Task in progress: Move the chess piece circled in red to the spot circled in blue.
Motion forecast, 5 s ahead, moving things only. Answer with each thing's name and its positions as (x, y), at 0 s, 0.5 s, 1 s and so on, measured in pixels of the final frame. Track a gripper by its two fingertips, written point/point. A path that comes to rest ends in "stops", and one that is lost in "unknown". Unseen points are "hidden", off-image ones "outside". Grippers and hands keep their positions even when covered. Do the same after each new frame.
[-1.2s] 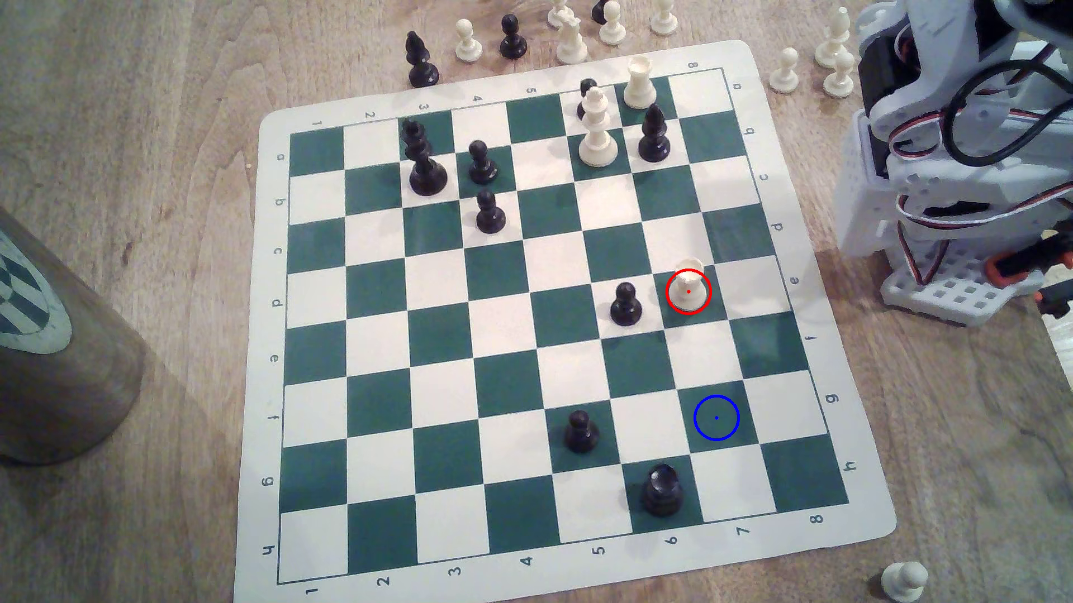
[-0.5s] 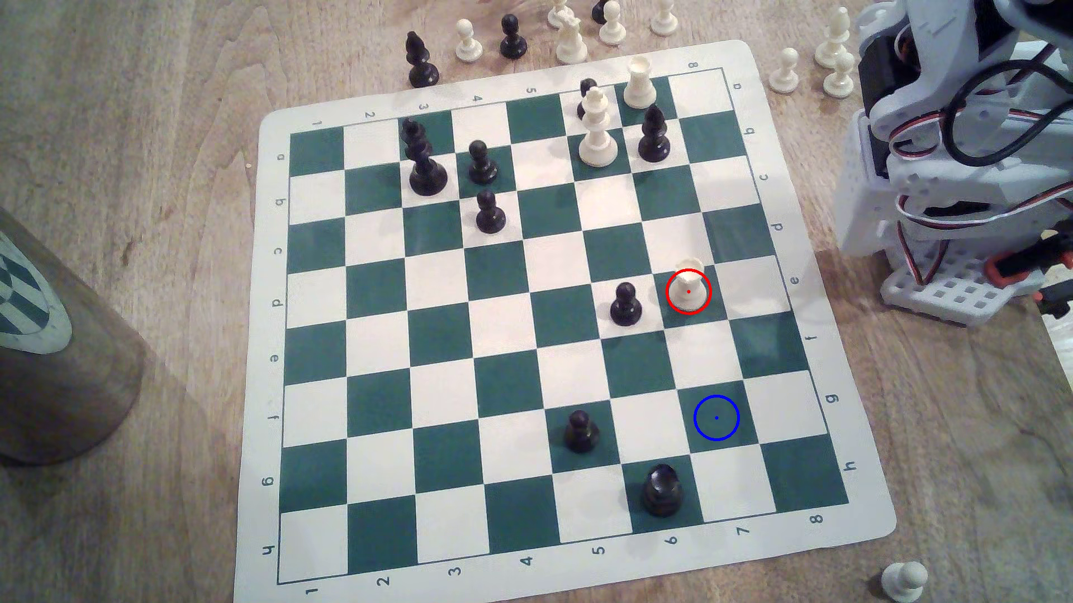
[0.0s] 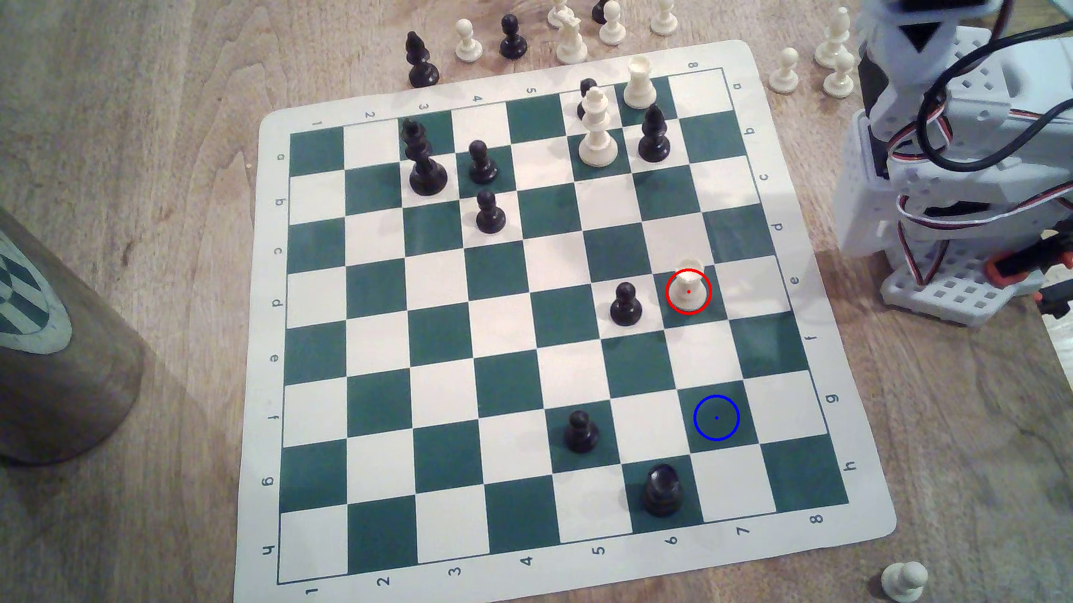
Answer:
white pawn: (687, 285) (687, 285) (687, 285) (687, 285) (687, 285) (687, 285) (687, 285) (687, 285) (687, 281) (706, 264) (714, 304)
white robot gripper with red tips: (872, 109)/(877, 131) (772, 5)/(777, 26) (731, 101)/(737, 135) (720, 194)/(727, 233) (704, 248)/(713, 286) (697, 253)/(705, 289) (690, 259)/(697, 293) (686, 266)/(693, 292) (684, 269)/(690, 287) (704, 253)/(710, 271) (712, 294)/(720, 312)

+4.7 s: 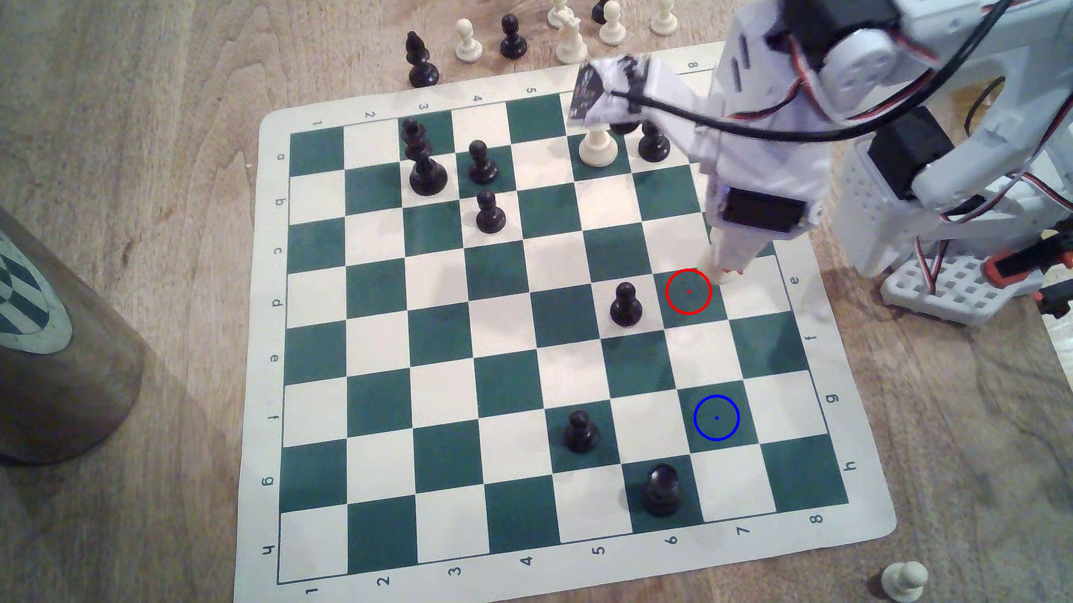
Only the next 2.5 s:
white pawn: (719, 255) (711, 337) (711, 398) (718, 414) stops
white robot gripper with red tips: (718, 245)/(724, 263) (709, 326)/(718, 345) (709, 386)/(719, 404) (716, 403)/(725, 421) (710, 402)/(724, 423) (706, 399)/(724, 424)

